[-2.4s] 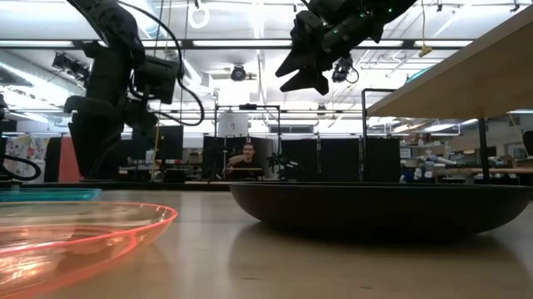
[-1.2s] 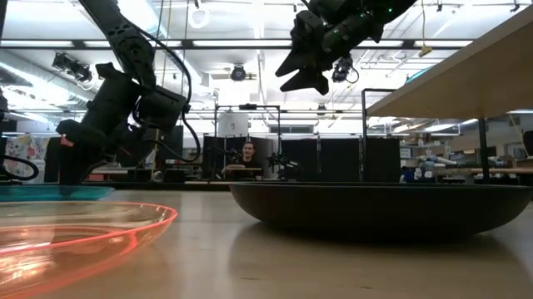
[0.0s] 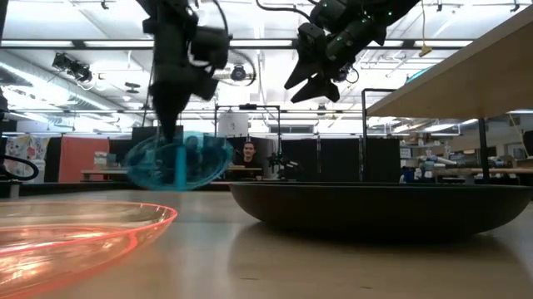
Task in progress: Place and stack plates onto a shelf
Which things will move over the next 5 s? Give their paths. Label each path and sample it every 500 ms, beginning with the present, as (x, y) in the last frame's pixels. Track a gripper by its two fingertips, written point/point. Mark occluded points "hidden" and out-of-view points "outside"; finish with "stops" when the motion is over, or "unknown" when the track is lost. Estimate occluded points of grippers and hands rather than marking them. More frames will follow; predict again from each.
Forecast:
translucent blue plate: (179, 161) (215, 135) (251, 110) (258, 105) (265, 100) (265, 100) (264, 102) (266, 105) (308, 67) (350, 29) (410, 21)
robot's left gripper: (170, 141)/(170, 141) (212, 107)/(212, 107) (225, 100)/(225, 100) (230, 98)/(230, 98) (235, 95)/(236, 95) (235, 95)/(236, 94) (234, 95)/(238, 93) (226, 97)/(231, 93) (207, 89)/(211, 85) (227, 80)/(230, 76) (234, 74)/(237, 70)
robot's right gripper: (287, 87)/(294, 100) (288, 88)/(294, 101) (289, 95)/(298, 105) (291, 97)/(296, 104) (293, 100)/(295, 103) (293, 100)/(294, 101) (293, 100)/(294, 101) (296, 103)/(297, 103) (307, 85)/(308, 85) (372, 30)/(372, 32) (445, 18)/(446, 19)

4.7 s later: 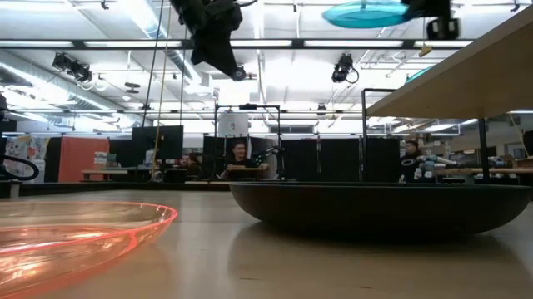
translucent blue plate: (367, 14) (429, 20) (454, 31) (460, 40) (462, 54) (462, 69) (462, 72) stops
robot's left gripper: (233, 76)/(236, 71) (234, 74)/(237, 70) (234, 75)/(237, 70) (234, 75)/(237, 70) (234, 75)/(237, 70) (234, 75)/(237, 70) (234, 75)/(237, 70) (234, 75)/(237, 70) (232, 70)/(236, 63) (227, 39)/(233, 27) (147, 21)/(143, 4)
robot's right gripper: (403, 17)/(403, 19) (468, 15)/(468, 16) (493, 24)/(493, 25) (500, 34)/(500, 36) (500, 31)/(499, 39) (500, 24)/(499, 45) (492, 31)/(492, 57) (476, 51)/(478, 70) (475, 52)/(477, 70) (476, 50)/(478, 69) (470, 52)/(473, 70)

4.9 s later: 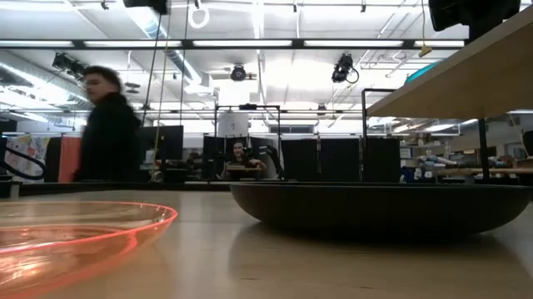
translucent orange plate: (46, 245) (46, 245) (46, 245) (46, 245) (46, 245) (39, 245) (21, 239) (24, 203) (88, 149) (188, 127) (268, 110)
robot's left gripper: (168, 17)/(168, 0) (93, 69)/(80, 56) (65, 121)/(48, 114) (20, 210)/outside (7, 221)/outside (5, 220)/outside outside (11, 168)/(11, 168) (109, 117)/(109, 117) (202, 116)/(202, 116) (236, 107)/(236, 107)
robot's right gripper: (475, 51)/(478, 70) (462, 47)/(465, 67) (463, 47)/(466, 67) (463, 47)/(466, 67) (463, 47)/(466, 67) (463, 47)/(466, 67) (463, 47)/(466, 67) (463, 47)/(466, 67) (441, 40)/(444, 62) (376, 25)/(381, 47) (318, 44)/(326, 63)

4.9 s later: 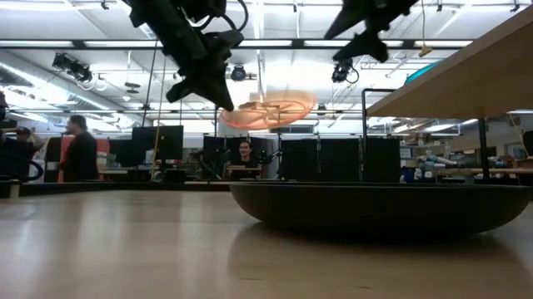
translucent orange plate: (267, 110) (272, 106) (277, 101) (279, 100) (279, 98) (282, 95) (288, 93) (316, 76) (380, 33) (436, 23) (453, 39)
robot's left gripper: (232, 109)/(232, 109) (242, 102)/(242, 102) (242, 102)/(242, 102) (242, 102)/(242, 102) (242, 102)/(243, 101) (246, 98)/(251, 93) stops
robot's right gripper: (327, 41)/(335, 60) (303, 70)/(313, 85) (304, 82)/(312, 91) (306, 85)/(309, 88) (307, 86)/(308, 87) (308, 86)/(308, 87) (314, 88)/(315, 89) (329, 77)/(330, 77) (383, 38)/(384, 38) (431, 17)/(431, 18) (452, 58)/(452, 59)

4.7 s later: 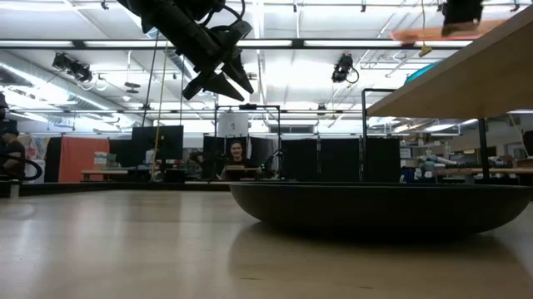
translucent orange plate: (452, 32) (454, 44) (456, 56) (459, 66) stops
black plate: (381, 210) (381, 210) (381, 210) (381, 210) (381, 210) (381, 210) (381, 210) (381, 210) (381, 210) (376, 211) (364, 210)
robot's left gripper: (245, 100)/(253, 92) (245, 100)/(253, 92) (245, 99)/(253, 92) (245, 100)/(253, 92) (245, 99)/(253, 92) (250, 93)/(258, 84) (255, 101)/(265, 88) (238, 155)/(253, 142) (247, 185)/(263, 173) (254, 210)/(268, 202) (260, 200)/(262, 199)
robot's right gripper: (444, 32)/(444, 33) (453, 60)/(453, 60) (455, 57)/(455, 58) (455, 54)/(454, 63) (456, 50)/(453, 67) stops

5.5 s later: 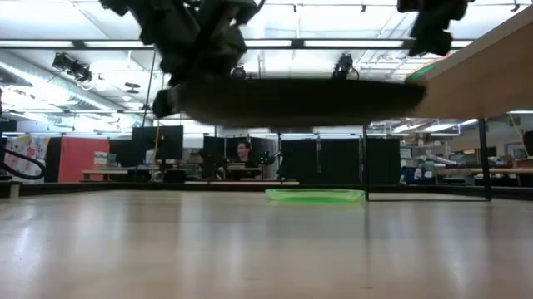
black plate: (301, 101) (300, 93) (298, 98) (297, 100) (297, 99) (301, 92) (304, 85) (313, 87) (320, 88) (338, 58) (398, 2)
robot's left gripper: (238, 128)/(239, 126) (254, 102)/(255, 101) (255, 106)/(256, 105) (254, 107)/(255, 106) (254, 107)/(256, 105) (257, 104)/(261, 99) (259, 102)/(268, 92) (263, 98)/(271, 88) (267, 92)/(276, 82) stops
robot's right gripper: (414, 38)/(412, 55) (355, 41)/(360, 58) (322, 71)/(329, 86) (318, 95)/(324, 105) (320, 99)/(322, 102) (320, 99)/(321, 101) (323, 95)/(324, 97) (335, 87)/(336, 89) (342, 90)/(343, 91) (352, 75)/(353, 77) (392, 14)/(392, 16)

